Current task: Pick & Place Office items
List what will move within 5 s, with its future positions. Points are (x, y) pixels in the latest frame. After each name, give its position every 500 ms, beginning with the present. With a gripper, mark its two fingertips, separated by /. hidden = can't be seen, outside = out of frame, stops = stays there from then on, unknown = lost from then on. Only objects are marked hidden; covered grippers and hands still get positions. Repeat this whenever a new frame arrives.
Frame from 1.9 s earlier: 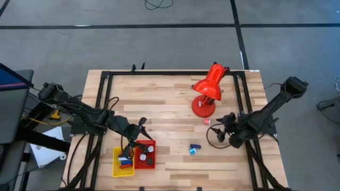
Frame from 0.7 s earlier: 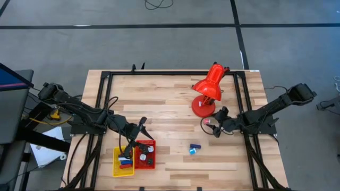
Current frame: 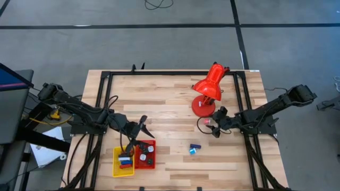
small pink bottle with white cap: (207, 121) (207, 121) (206, 123) hidden hidden (180, 142) (180, 142) hidden (180, 142) stops
robot's left gripper: (155, 138)/(151, 145) (155, 138)/(152, 145) (155, 138)/(152, 145) (151, 138)/(149, 144) (143, 136)/(141, 142) stops
robot's right gripper: (206, 125)/(209, 116) (205, 127)/(208, 119) (204, 125)/(206, 121) (191, 131)/(191, 126) (180, 135)/(177, 133) (181, 139)/(176, 139) (184, 139)/(176, 138) (180, 142)/(178, 132) (182, 155)/(185, 145) (182, 147)/(186, 138) (177, 146)/(180, 137)

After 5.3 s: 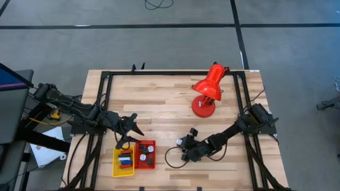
small pink bottle with white cap: (180, 142) (169, 136) (164, 140) (158, 144) (153, 148) (152, 149) (151, 149) stops
robot's left gripper: (144, 136)/(142, 142) (149, 134)/(147, 140) (155, 139)/(152, 144) (155, 141)/(151, 148) (157, 140)/(150, 151) (158, 144)/(150, 154) (156, 149)/(149, 156) (155, 150)/(150, 155) (156, 149)/(151, 155) (155, 150)/(151, 154) (153, 149)/(149, 154)
robot's right gripper: (177, 145)/(179, 140) (168, 140)/(169, 135) (160, 145)/(160, 141) (156, 148)/(157, 144) (153, 154)/(153, 150) (150, 151)/(150, 148) (151, 152)/(150, 149) (151, 153)/(151, 150) (151, 153)/(151, 150) (151, 153)/(151, 149) (156, 158)/(153, 147)

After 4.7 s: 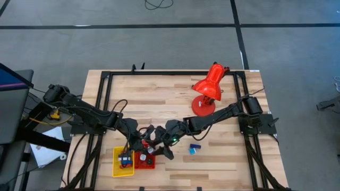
small pink bottle with white cap: (150, 150) (147, 152) (142, 160) (142, 162) (141, 162) (142, 159) (143, 158) (144, 157) (143, 156) stops
robot's left gripper: (155, 150)/(151, 154) (149, 152)/(145, 156) (147, 160)/(143, 164) (144, 162)/(140, 167) (143, 162)/(139, 166) (145, 158)/(141, 162) (146, 156)/(142, 161) (146, 155)/(142, 159) (145, 153)/(143, 156) (144, 152)/(144, 152) (150, 143)/(148, 147)
robot's right gripper: (152, 155)/(150, 148) (162, 155)/(160, 142) (166, 146)/(166, 134) (166, 148)/(166, 136) (165, 148)/(166, 136) (165, 148)/(166, 136) (165, 148)/(166, 136) (165, 148)/(166, 136) (165, 148)/(166, 136) (165, 146)/(166, 134) (185, 153)/(188, 141)

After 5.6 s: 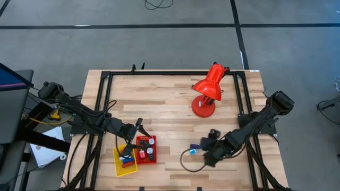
dark blue stick: (195, 146) (195, 146) (195, 146) (195, 146) (177, 137) (155, 131) (145, 132) (145, 132) (144, 134) (133, 154) (127, 166)
robot's left gripper: (151, 138)/(147, 149) (152, 138)/(148, 148) (152, 138)/(148, 148) (152, 137)/(148, 148) (154, 124)/(153, 135) (148, 124)/(147, 134) (146, 126)/(145, 136) (147, 130)/(146, 133) (145, 132)/(144, 134) (133, 158)/(133, 159) (127, 167)/(126, 168)
robot's right gripper: (202, 156)/(204, 143) (202, 146)/(204, 136) (198, 150)/(199, 141) (198, 147)/(198, 145) (183, 136)/(183, 134) (157, 133)/(157, 131) (149, 132)/(150, 130) (150, 131)/(151, 129) (152, 135)/(153, 130) (162, 138)/(163, 133) (161, 138)/(162, 133)

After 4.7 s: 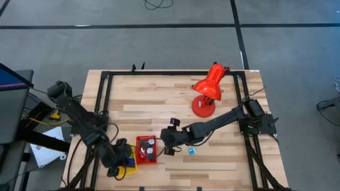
robot's left gripper: (129, 163)/(129, 165) (125, 167)/(125, 169) (126, 166)/(126, 168) (126, 168)/(126, 169) (127, 167)/(127, 170) (127, 168)/(127, 170) (128, 168)/(128, 171) (129, 162)/(129, 169) (138, 147)/(138, 159) (147, 135)/(150, 147) (150, 129)/(154, 140)
robot's right gripper: (161, 138)/(163, 133) (161, 139)/(162, 134) (161, 139)/(162, 135) (161, 139)/(162, 135) (161, 139)/(162, 135) (161, 139)/(162, 134) (161, 139)/(162, 134) (171, 139)/(172, 134) (193, 141)/(195, 136) (197, 149)/(198, 140) (195, 154)/(196, 143)

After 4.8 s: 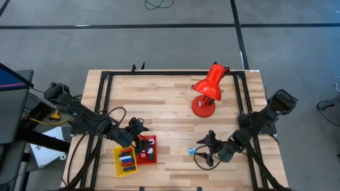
small light blue bottle with white cap: (192, 151) (192, 151) (192, 151) (192, 151) (192, 151) (190, 149) (187, 145) hidden hidden hidden hidden
robot's right gripper: (195, 154)/(197, 144) (195, 157)/(195, 146) (193, 157)/(192, 146) (193, 155)/(192, 144) (191, 155)/(190, 149) (189, 151)/(188, 146) (187, 149)/(184, 145) (182, 148)/(178, 146) (180, 149)/(176, 146) (180, 153)/(175, 149) (182, 155)/(179, 145)

